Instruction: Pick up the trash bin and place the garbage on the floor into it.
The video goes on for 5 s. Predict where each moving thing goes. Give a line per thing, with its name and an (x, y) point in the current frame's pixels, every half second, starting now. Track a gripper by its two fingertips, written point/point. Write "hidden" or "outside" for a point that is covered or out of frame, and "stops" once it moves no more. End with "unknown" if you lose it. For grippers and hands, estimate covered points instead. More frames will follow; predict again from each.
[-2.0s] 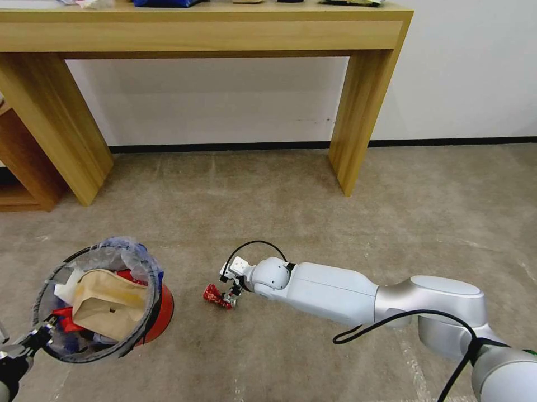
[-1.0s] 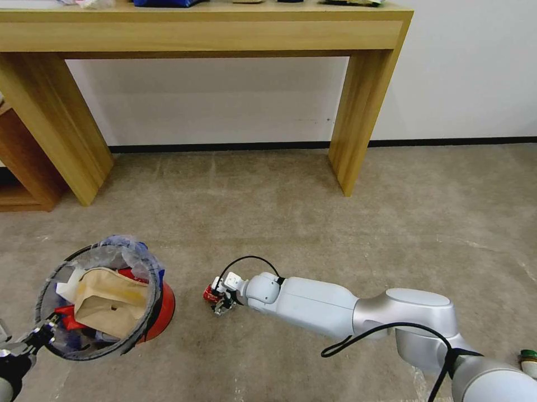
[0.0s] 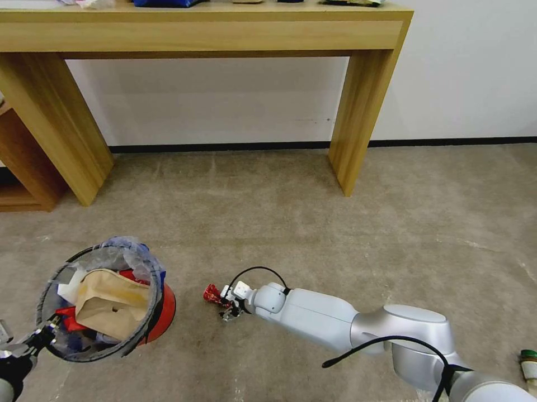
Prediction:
crushed red soda can: (218, 297) (218, 298) (218, 298) (217, 299) (217, 299) (217, 296) (209, 276) (199, 233) (191, 201) (131, 202) (114, 245)
robot's left gripper: (61, 313)/(62, 312) (62, 313)/(63, 313) (63, 313)/(64, 312) (64, 311)/(64, 311) (65, 312)/(66, 311) (66, 312)/(67, 312) (67, 311)/(68, 310) (69, 310)/(70, 309) (70, 306)/(70, 306) (70, 304)/(71, 304) (72, 301)/(73, 300)
robot's right gripper: (232, 290)/(221, 312) (237, 290)/(227, 309) (233, 285)/(221, 307) (231, 293)/(222, 310) (231, 295)/(224, 308) (232, 292)/(225, 305) (223, 273)/(215, 286) (215, 236)/(204, 249) (212, 190)/(199, 204) (137, 218)/(120, 238) (126, 268)/(111, 291)

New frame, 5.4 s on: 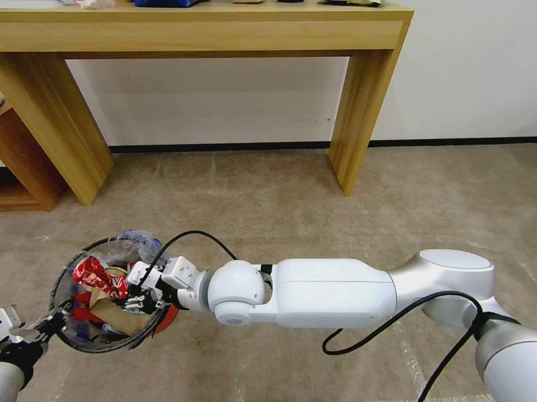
crushed red soda can: (100, 279) (101, 278) (107, 275) (120, 274) (128, 276) (130, 279) (131, 280) (133, 276) (138, 271) (143, 267) (148, 265)
red trash bin with plastic liner: (114, 293) (114, 294) (114, 295) (113, 295) (112, 295) (112, 297) (113, 297) (115, 294) (119, 289) (125, 286) (129, 285)
robot's left gripper: (72, 299)/(73, 299) (72, 299)/(73, 299) (71, 300)/(72, 300) (67, 301)/(68, 300) (68, 304)/(69, 303) (67, 305)/(68, 305) (66, 306)/(67, 306) (69, 301)/(70, 301) (75, 295)/(76, 295) (80, 290)/(81, 289) (85, 288)/(86, 288)
robot's right gripper: (130, 276)/(117, 299) (131, 276)/(117, 298) (133, 265)/(110, 303) (134, 259)/(108, 304) (128, 252)/(99, 297) (111, 240)/(74, 288) (105, 176)/(53, 218) (319, 39)/(277, 46) (529, 47)/(480, 41) (523, 113)/(473, 107) (496, 145)/(449, 138)

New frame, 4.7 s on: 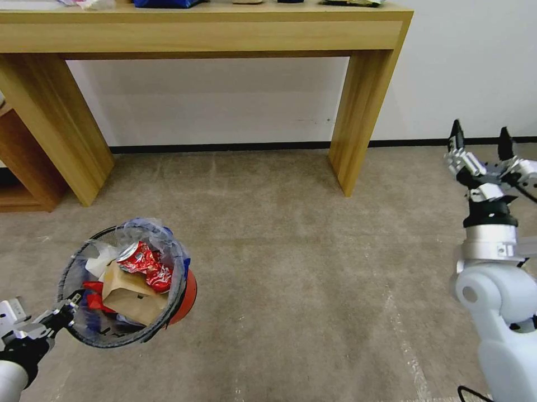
crushed red soda can: (145, 265) (148, 267) (143, 276) (134, 289) (126, 305) (125, 308) (125, 308) stops
red trash bin with plastic liner: (128, 285) (130, 286) (126, 294) (119, 307) (111, 322) (111, 326) (112, 326) (113, 328) stops
robot's left gripper: (82, 289)/(83, 289) (86, 289)/(86, 289) (84, 297)/(85, 297) (75, 317)/(76, 317) (67, 335)/(68, 334) (71, 340)/(72, 340) (72, 340)/(72, 339) (73, 342)/(74, 341) (74, 342)/(75, 341) (67, 348)/(82, 334) (57, 354)/(88, 326)
robot's right gripper: (508, 129)/(461, 121) (492, 149)/(445, 142) (485, 150)/(441, 143) (474, 145)/(433, 138) (468, 144)/(428, 138) (460, 145)/(421, 139) (456, 146)/(418, 140) stops

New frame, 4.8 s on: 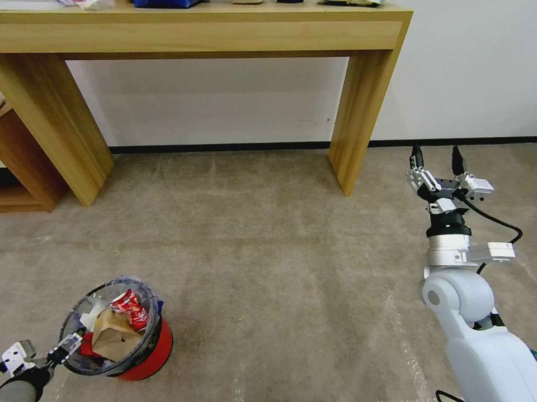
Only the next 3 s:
robot's left gripper: (60, 352)/(86, 328) (52, 350)/(85, 322) (3, 297)/(53, 276) outside/(63, 241) (42, 245)/(101, 238) (87, 238)/(136, 233) (98, 238)/(144, 233)
robot's right gripper: (458, 149)/(419, 143) (457, 149)/(419, 144) (447, 150)/(408, 145) (453, 163)/(409, 158) (463, 173)/(417, 167) (462, 194)/(416, 185) (470, 199)/(422, 190)

